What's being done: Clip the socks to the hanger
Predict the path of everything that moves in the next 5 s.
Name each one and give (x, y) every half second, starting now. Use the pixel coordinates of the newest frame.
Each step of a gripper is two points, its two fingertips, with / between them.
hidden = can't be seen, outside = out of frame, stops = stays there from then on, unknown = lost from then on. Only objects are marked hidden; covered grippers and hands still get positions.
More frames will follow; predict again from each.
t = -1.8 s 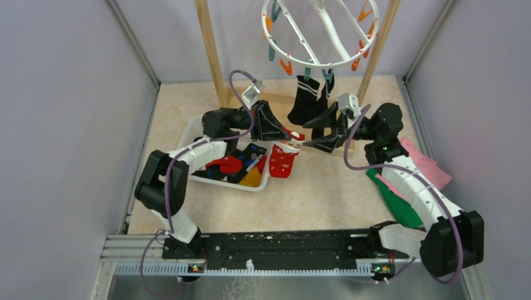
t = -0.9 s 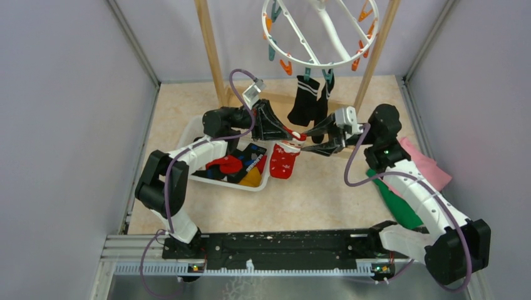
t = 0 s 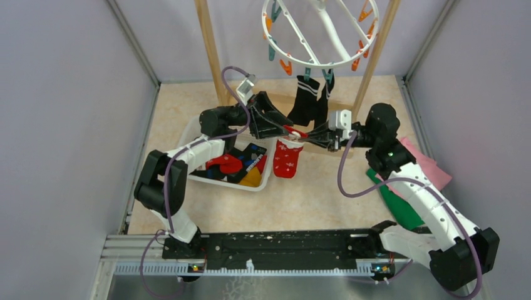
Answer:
red Santa sock: (287, 155) (291, 137) (294, 134) (294, 134) (298, 133) (297, 133) (297, 133) (295, 127) (293, 117) (293, 109) (291, 106)
robot's left gripper: (292, 123)/(288, 131) (263, 84)/(269, 95) (278, 68)/(290, 71) (281, 68)/(294, 71) (283, 63)/(295, 65) (286, 61)/(297, 63) (290, 61)/(295, 62) stops
robot's right gripper: (298, 137)/(298, 137) (298, 124)/(299, 124) (301, 120)/(301, 120) (301, 120)/(302, 119) (301, 119)/(302, 119) (301, 119)/(302, 119) (302, 119)/(302, 118) (302, 117)/(302, 117) (293, 99)/(293, 99) (292, 92)/(292, 92) (290, 89)/(291, 88)

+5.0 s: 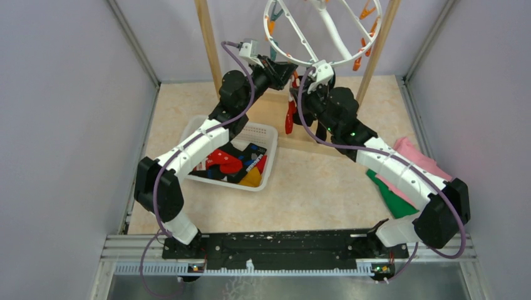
red Santa sock: (291, 106) (292, 106) (292, 107) (293, 107) (289, 100) (285, 105) (287, 100) (285, 102) (283, 102) (305, 117) (339, 108)
black sock with white stripes: (305, 100) (305, 101) (305, 101) (304, 101) (306, 99) (307, 104) (306, 101) (305, 101) (302, 100) (314, 100) (350, 94)
black sock with white stripes: (324, 107) (324, 107) (324, 107) (324, 107) (325, 106) (323, 107) (325, 106) (322, 105) (325, 106) (327, 104) (357, 94)
robot's left gripper: (293, 63)/(295, 63) (293, 63)/(295, 63) (290, 63)/(297, 64) (285, 66)/(299, 68) (268, 88)/(286, 98) (246, 128)/(265, 137) (235, 140)/(253, 146) (229, 139)/(248, 144) (228, 137)/(247, 143) (231, 136)/(250, 142) (243, 134)/(260, 144)
robot's right gripper: (290, 89)/(291, 88) (289, 86)/(290, 86) (290, 85)/(291, 85) (287, 86)/(297, 81) (300, 110)/(313, 98) (297, 148)/(307, 130) (290, 120)/(302, 107) (284, 97)/(295, 87) (286, 83)/(287, 82) (312, 88)/(312, 88) (351, 83)/(352, 83)

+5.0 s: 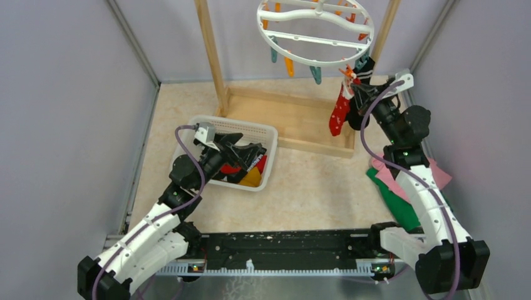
red Santa sock: (341, 108) (344, 99) (348, 93) (347, 94) (336, 106) (325, 113) (315, 110) (308, 108) (307, 108) (306, 106) (315, 104)
black sock with white stripes: (353, 94) (344, 88) (344, 83) (343, 84) (339, 92) (335, 99) (333, 102) (331, 103) (333, 103) (332, 101) (332, 98)
black sock with white stripes: (359, 94) (358, 90) (358, 84) (357, 83) (353, 88) (350, 94) (349, 99) (348, 101) (349, 100) (350, 99) (344, 95)
robot's left gripper: (243, 134)/(260, 144) (240, 134)/(258, 142) (240, 133)/(258, 141) (240, 133)/(259, 141) (239, 132)/(258, 140) (238, 131)/(258, 140) (243, 129)/(262, 140) (246, 96)/(261, 106) (229, 130)/(247, 129) (232, 156)/(241, 152) (227, 166)/(236, 158)
robot's right gripper: (353, 83)/(353, 82) (363, 75)/(363, 75) (368, 58)/(369, 58) (361, 67)/(365, 66) (352, 80)/(363, 75) (346, 91)/(359, 83) (337, 110)/(348, 98) (325, 115)/(334, 102) (323, 132)/(331, 118) (320, 147)/(327, 135) (320, 149)/(327, 137)

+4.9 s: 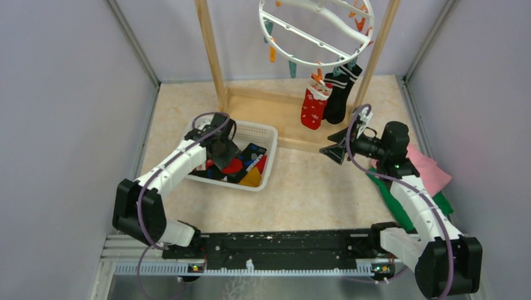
red Santa sock: (222, 163) (222, 162) (236, 143) (275, 149) (295, 155) (302, 158) (307, 160) (312, 161) (311, 160) (313, 162) (317, 163)
robot's left gripper: (228, 165)/(237, 157) (222, 159)/(223, 158) (231, 141)/(231, 141) (273, 147)/(273, 147) (290, 153)/(290, 153) (300, 158)/(300, 158) (289, 166)/(292, 187) (285, 164)/(287, 176) (304, 153)/(301, 152) (312, 144)/(309, 142) (305, 143)/(305, 143)
robot's right gripper: (320, 149)/(327, 138) (320, 148)/(328, 136) (320, 151)/(327, 138) (312, 153)/(315, 137) (307, 131)/(309, 135) (297, 141)/(297, 143) (301, 142)/(301, 142) (312, 158)/(312, 157) (307, 156)/(307, 155) (308, 158)/(308, 157) (311, 158)/(311, 157)

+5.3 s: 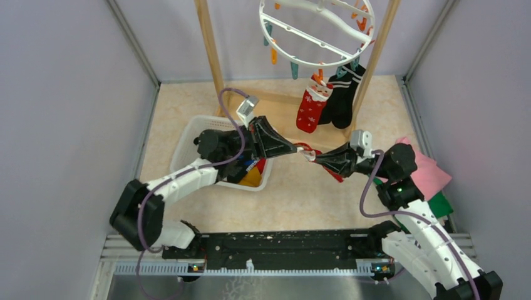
red Santa sock: (321, 162) (309, 163) (307, 163) (304, 165) (302, 168) stops
robot's left gripper: (297, 148)/(297, 148) (294, 150)/(294, 150) (299, 148)/(299, 148) (299, 148)/(299, 148) (297, 149)/(297, 149) (295, 149)/(295, 149) (295, 149)/(295, 149) (292, 142)/(292, 144) (267, 139)/(272, 164) (284, 140)/(290, 163) (290, 147)/(290, 147)
robot's right gripper: (312, 158)/(312, 156) (309, 155)/(309, 153) (309, 153)/(310, 151) (306, 160)/(310, 146) (305, 162)/(309, 144) (305, 167)/(311, 142) (300, 157)/(304, 135) (301, 149)/(301, 149) stops

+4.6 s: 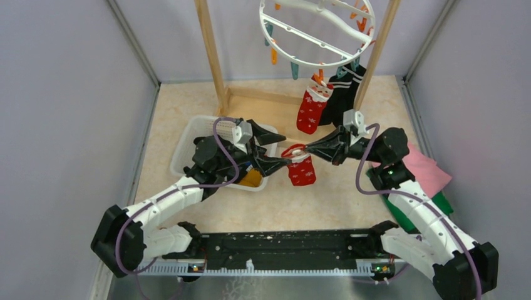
red Santa sock: (300, 166) (297, 166) (295, 169) (292, 167) (292, 167) (293, 171) (293, 173) (292, 172) (292, 173) (293, 171) (300, 163)
robot's left gripper: (286, 138)/(291, 160) (290, 148)/(290, 148) (293, 149)/(293, 149) (291, 149)/(291, 149) (292, 150)/(292, 150) (290, 150)/(290, 150) (299, 150)/(299, 150) (302, 139)/(298, 148) (277, 117)/(279, 128) (269, 94)/(278, 104) (285, 71)/(297, 83)
robot's right gripper: (303, 147)/(303, 147) (303, 161)/(304, 143) (301, 160)/(301, 145) (302, 158)/(302, 149) (299, 159)/(300, 152) (299, 154)/(300, 153) (293, 163)/(293, 162) (295, 167)/(295, 166) (297, 163)/(297, 162) (301, 149)/(301, 149) (305, 144)/(305, 144)

